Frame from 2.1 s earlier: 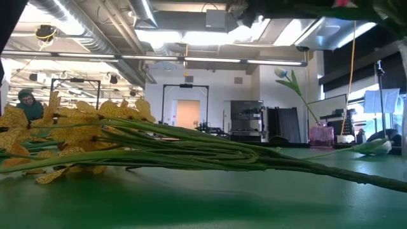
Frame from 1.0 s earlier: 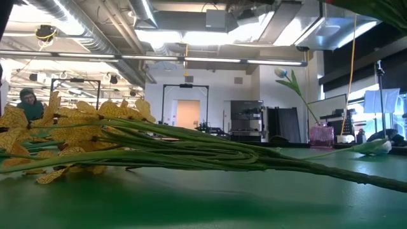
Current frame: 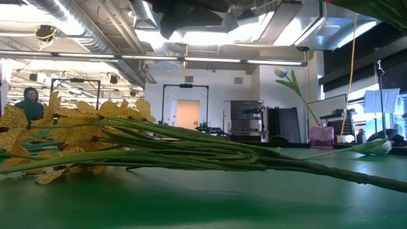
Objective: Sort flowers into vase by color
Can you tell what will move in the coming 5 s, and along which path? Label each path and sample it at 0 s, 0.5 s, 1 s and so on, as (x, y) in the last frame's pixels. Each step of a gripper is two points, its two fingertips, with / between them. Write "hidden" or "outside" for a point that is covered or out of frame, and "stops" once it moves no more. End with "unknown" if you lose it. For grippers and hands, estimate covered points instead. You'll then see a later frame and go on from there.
robot's left gripper: (222, 21)/(226, 10) (175, 63)/(179, 60) (109, 105)/(113, 106) (109, 105)/(115, 106) (104, 115)/(118, 116) (99, 132)/(114, 134) (118, 134)/(130, 134) (98, 131)/(104, 135) (91, 143)/(94, 147) (115, 117)/(115, 117) (157, 68)/(157, 69)
robot's right gripper: outside outside outside outside outside outside outside outside outside outside outside/(289, 1)

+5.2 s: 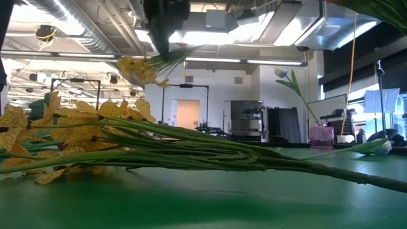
yellow flower bunch: (155, 66) (167, 58) (180, 51) (190, 42) (194, 30) (197, 18) hidden hidden hidden hidden hidden
robot's left gripper: (165, 59)/(165, 60) (190, 45)/(190, 45) (198, 38)/(198, 38) (199, 36)/(199, 36) (198, 33)/(201, 32) outside outside outside outside outside outside
robot's right gripper: outside (243, 16)/(241, 10) (241, 20)/(240, 13) (243, 22)/(243, 21) (248, 28)/(248, 27) (258, 18)/(258, 18) outside outside outside outside (253, 1)/(252, 5)

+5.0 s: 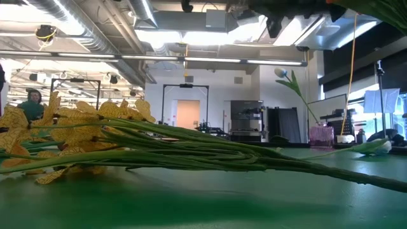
yellow flower bunch: hidden hidden (244, 29) (245, 28) (244, 26) hidden hidden (298, 31) (305, 44) (310, 53) (315, 62)
robot's left gripper: outside outside (239, 0)/outside (239, 3)/(239, 2) (236, 7)/(237, 5) outside (212, 1)/outside (216, 11)/(224, 3) (207, 35)/(213, 25) stops
robot's right gripper: (253, 1)/(252, 5) (253, 3)/(249, 19) (244, 10)/(238, 27) (242, 14)/(239, 25) (239, 22)/(239, 22) (244, 16)/(244, 16) (290, 5)/(290, 5) (302, 54)/(302, 54) (314, 80)/(314, 80) (321, 85)/(321, 85) (320, 93)/(320, 93)

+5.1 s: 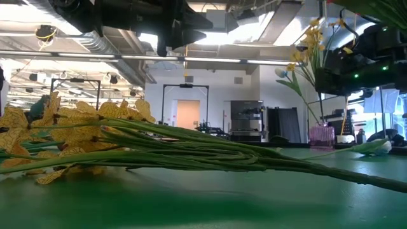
yellow flower bunch: (316, 64) (311, 42) (310, 32) (315, 41) (313, 54) (309, 68) (307, 78) (308, 84) stops
robot's left gripper: (207, 36)/(213, 26) (206, 44)/(212, 35) (206, 46)/(212, 37) (206, 46)/(212, 38) (206, 46)/(212, 37) (206, 46)/(212, 37) (206, 46)/(212, 37) (206, 46)/(212, 37) (206, 51)/(211, 41) (219, 59)/(224, 48) (203, 62)/(206, 42)
robot's right gripper: (320, 93)/(320, 93) (307, 71)/(307, 71) (307, 56)/(307, 56) (314, 69)/(314, 69) (320, 85)/(320, 85) (317, 100)/(317, 100) (317, 108)/(321, 109) (312, 107)/(327, 110) (321, 74)/(336, 82) outside/(340, 20) outside

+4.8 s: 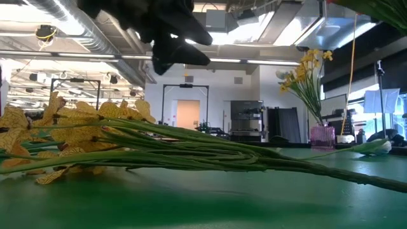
white and blue tulip: (359, 149) (359, 149) (359, 149) (359, 149) (359, 149) (359, 149) (359, 149) (359, 149) (357, 147) (352, 142) (330, 120)
robot's left gripper: (208, 63)/(210, 45) (198, 57)/(202, 35) (202, 61)/(206, 42) (203, 62)/(207, 45) (202, 63)/(206, 47) (203, 64)/(207, 49) (205, 69)/(210, 56) (206, 70)/(211, 58) (206, 70)/(211, 57) (207, 69)/(212, 56) (216, 57)/(221, 43)
robot's right gripper: outside (369, 13)/(357, 43) (354, 78)/(367, 99) (355, 108)/(374, 123) (366, 119)/(384, 134) (350, 66)/(358, 87) (337, 35)/(322, 54) (359, 102)/(331, 107) (393, 151)/(356, 151) (368, 156)/(355, 153) (331, 123)/(331, 123)

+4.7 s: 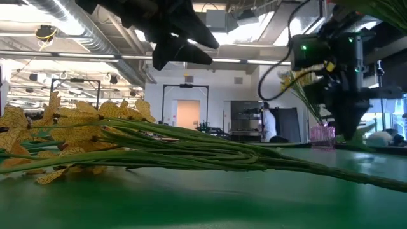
white and blue tulip: (350, 141) (317, 106) (301, 78) (293, 70) (288, 66) (288, 66) (287, 66) (283, 67) hidden hidden hidden
robot's left gripper: (211, 63)/(216, 49) (220, 56)/(226, 43) (219, 46)/(226, 39) (218, 46)/(221, 34) (216, 49)/(220, 32) (214, 54)/(218, 42) (215, 51)/(215, 50) (210, 59)/(210, 59) (210, 33)/(210, 33) outside outside
robot's right gripper: (349, 144)/(348, 143) (318, 108)/(317, 108) (299, 78)/(299, 78) (292, 68)/(292, 68) (290, 67)/(290, 67) (290, 67)/(290, 67) (290, 67)/(289, 67) (289, 49)/(285, 48) outside outside outside

